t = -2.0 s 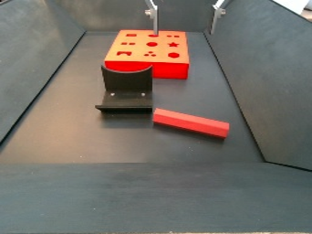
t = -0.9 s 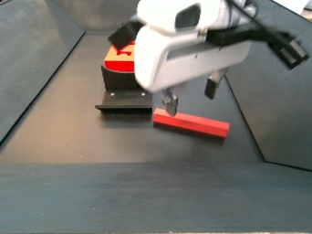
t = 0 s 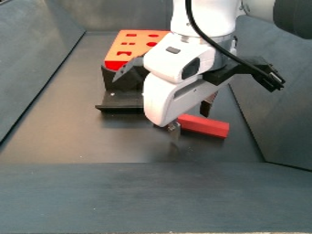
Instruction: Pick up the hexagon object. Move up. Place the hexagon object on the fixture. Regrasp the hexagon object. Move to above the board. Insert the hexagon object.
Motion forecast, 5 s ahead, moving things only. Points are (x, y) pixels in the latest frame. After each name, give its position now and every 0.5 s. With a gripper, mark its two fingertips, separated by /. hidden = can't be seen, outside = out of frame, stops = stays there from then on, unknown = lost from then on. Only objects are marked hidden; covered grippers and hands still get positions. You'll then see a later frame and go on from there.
red hexagonal peg: (191, 123) (191, 123) (192, 123) (190, 120) (191, 111) (194, 96) (197, 74) (196, 48) (176, 24) (153, 12) (130, 6)
gripper: (177, 135)/(202, 116) (179, 138)/(203, 118) (187, 131)/(197, 122) (184, 128)/(195, 119) (185, 120)/(196, 111) (186, 104)/(198, 96) (189, 83)/(202, 75) (194, 57)/(208, 50) (167, 32)/(185, 29) (140, 14)/(160, 15) (121, 7)/(141, 10)

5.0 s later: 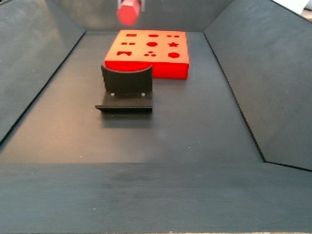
red hexagonal peg: (130, 6) (125, 15) (124, 19) (126, 22) (127, 33) (127, 59) (126, 74) stops
gripper: (121, 7)/(141, 10) (111, 23)/(130, 25) (115, 22)/(134, 24) (116, 21)/(135, 21) (118, 37)/(136, 37) (118, 66)/(134, 66) (118, 79)/(133, 79) (106, 72)/(141, 71) (102, 48)/(140, 46) (97, 17)/(138, 15) outside

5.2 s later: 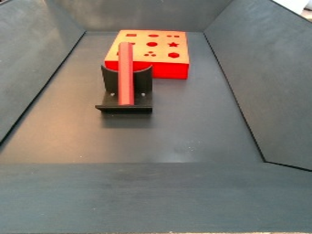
red hexagonal peg: (126, 74) (126, 74) (126, 74) (126, 74) (126, 74) (126, 74) (126, 74) (126, 74) (127, 71) (131, 57) (135, 30)
gripper: outside outside outside outside outside outside (106, 19)/(146, 15) (109, 47)/(145, 43) (120, 61)/(135, 60) (122, 44)/(139, 42) (123, 16)/(143, 13)

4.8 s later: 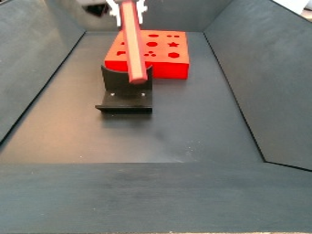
red hexagonal peg: (134, 42) (138, 12) (144, 2) (155, 1) hidden hidden (178, 1) (175, 8) (171, 16) (172, 22) (175, 24)
gripper: (123, 27)/(141, 25) outside outside outside outside outside outside outside outside (165, 5)/(180, 7) (169, 8)/(183, 10)

